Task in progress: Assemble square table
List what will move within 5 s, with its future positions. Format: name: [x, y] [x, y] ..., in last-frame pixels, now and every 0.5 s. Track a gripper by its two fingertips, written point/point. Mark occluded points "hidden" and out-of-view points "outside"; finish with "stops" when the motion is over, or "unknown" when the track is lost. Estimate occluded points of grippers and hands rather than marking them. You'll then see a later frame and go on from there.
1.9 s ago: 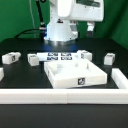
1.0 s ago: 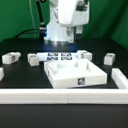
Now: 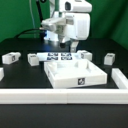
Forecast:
white square tabletop: [74, 73] [74, 73] [74, 73] [74, 73] [75, 72] [75, 72] [85, 77] [91, 80] [94, 81] stops
gripper: [71, 51]/[62, 48] [71, 54]/[62, 50] [68, 66]/[61, 60] [65, 67]/[60, 63] [63, 65]/[62, 64] [63, 65]/[62, 64] [74, 68]/[74, 67] [83, 71]/[83, 71] [82, 73]/[82, 69] [83, 75]/[82, 67] [83, 75]/[82, 67]

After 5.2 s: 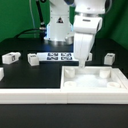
gripper: [83, 65]/[86, 59] [89, 54]/[98, 50] [90, 53]/[107, 52] [94, 52]/[113, 53] [93, 53]/[112, 53] [92, 52]/[111, 53] [100, 55]/[118, 57] [103, 57]/[120, 59] [102, 58]/[119, 59] [102, 60]/[117, 61] [104, 60]/[114, 61]

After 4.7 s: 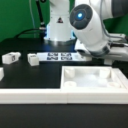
white table leg: [110, 59] [106, 57] [103, 55] [101, 50] [98, 39] [95, 30] [106, 30] [114, 34] [115, 39] [116, 47] [116, 57]
gripper: [102, 60]/[117, 61] [106, 60]/[113, 61] [106, 60]/[113, 61] [99, 47]/[107, 46] [98, 46]/[107, 45] [90, 28]/[100, 26] [90, 30]/[101, 28] [106, 28]/[118, 26] [110, 34]/[122, 33] [110, 38]/[122, 37] [113, 54]/[124, 53]

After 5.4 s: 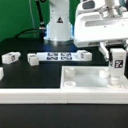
white table leg: [117, 65] [116, 69] [115, 73] [115, 72] [115, 72] [115, 72] [115, 72] [115, 72] [115, 72] [115, 73] [116, 74]
gripper: [112, 59]/[123, 58] [110, 62]/[122, 61] [110, 67]/[121, 66] [103, 67]/[127, 65] [103, 67]/[127, 65] [99, 65]/[125, 62] [105, 67]/outside [103, 68]/outside [109, 67]/[121, 66] [111, 67]/[120, 68] [115, 66]/[120, 69]

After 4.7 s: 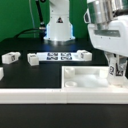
gripper: [114, 67]/[120, 69] [113, 66]/[123, 70] [109, 67]/outside [102, 70]/outside [109, 69]/[121, 68] [109, 68]/[118, 70] [114, 67]/[116, 70] [107, 65]/[126, 70] [103, 67]/outside [105, 68]/[126, 68] [110, 68]/[122, 69]

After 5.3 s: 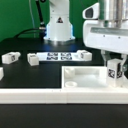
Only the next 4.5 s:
gripper: [111, 67]/[120, 69] [114, 67]/[117, 70] [114, 66]/[117, 72] [109, 68]/[127, 72] [105, 69]/outside [111, 69]/[123, 70] [112, 69]/[120, 71] [116, 69]/[117, 72] [117, 67]/[116, 74] [118, 56]/[119, 62]

